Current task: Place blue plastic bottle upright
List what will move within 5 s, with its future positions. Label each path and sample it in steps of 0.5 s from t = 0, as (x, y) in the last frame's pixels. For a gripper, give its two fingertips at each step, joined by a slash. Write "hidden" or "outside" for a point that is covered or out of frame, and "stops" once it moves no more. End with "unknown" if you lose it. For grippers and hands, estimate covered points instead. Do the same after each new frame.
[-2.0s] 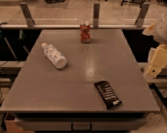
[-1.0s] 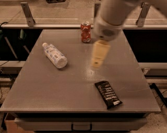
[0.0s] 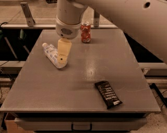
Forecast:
clear plastic bottle with blue and white label: (55, 56) (55, 56) (55, 56) (55, 56) (55, 56) (55, 55) (55, 51) (53, 43) (52, 32) (58, 29) (68, 33)
robot gripper with yellow fingers: (61, 65)/(67, 30) (55, 59)/(63, 28) (48, 55)/(64, 30) (41, 53)/(65, 34) (37, 56)/(62, 41) (44, 55)/(58, 47) (45, 51)/(56, 44) (41, 43)/(52, 34) (38, 30)/(46, 22) (44, 25)/(53, 17) (56, 30)/(64, 21)

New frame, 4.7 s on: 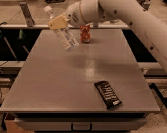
clear plastic bottle with blue and white label: (62, 30) (72, 34) (74, 37) (74, 40) (78, 42) (84, 43) (88, 44) (91, 46) (92, 47) (93, 46) (94, 46)
robot gripper with yellow fingers: (49, 26)/(58, 18) (59, 32)/(67, 23) (63, 36)/(69, 26) (63, 38)/(69, 28) (69, 41)/(74, 30) (76, 43)/(82, 32) (83, 44)/(87, 34) (86, 46)/(91, 35) (87, 48)/(92, 37) (91, 53)/(95, 35) (100, 57)/(103, 28)

